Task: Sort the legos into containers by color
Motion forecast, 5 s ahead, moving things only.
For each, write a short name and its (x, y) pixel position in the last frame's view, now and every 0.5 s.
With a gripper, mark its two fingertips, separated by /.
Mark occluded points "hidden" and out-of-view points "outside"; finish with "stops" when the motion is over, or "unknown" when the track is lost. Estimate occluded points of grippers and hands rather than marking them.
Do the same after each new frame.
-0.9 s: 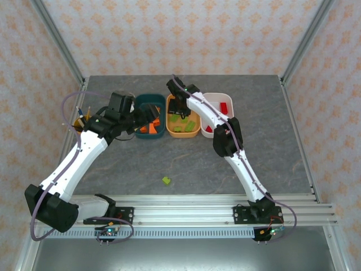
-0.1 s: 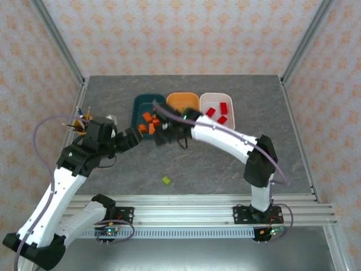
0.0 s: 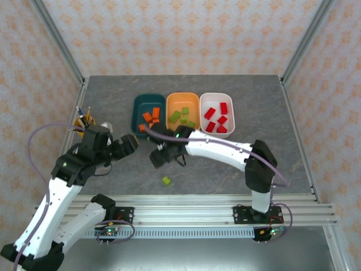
small green lego brick: (166, 180) (166, 180) hidden hidden hidden hidden (192, 115) stops
robot's left gripper: (117, 150)/(134, 142) (107, 168)/(124, 158) (107, 169)/(124, 159) (118, 158)/(134, 147) (132, 133)/(148, 123) (134, 127)/(151, 118) (133, 120)/(150, 111) (128, 122)/(146, 113) (120, 132)/(139, 121) (103, 128)/(125, 119) (100, 136)/(122, 133)
robot's right gripper: (158, 160)/(170, 153) (162, 183)/(171, 176) (165, 181)/(169, 178) (174, 132)/(178, 131) (185, 110)/(189, 110) (189, 112)/(193, 111) (187, 113)/(194, 112) (188, 98)/(197, 98) (226, 121)/(248, 125) (249, 123)/(274, 131) (256, 137)/(277, 146)

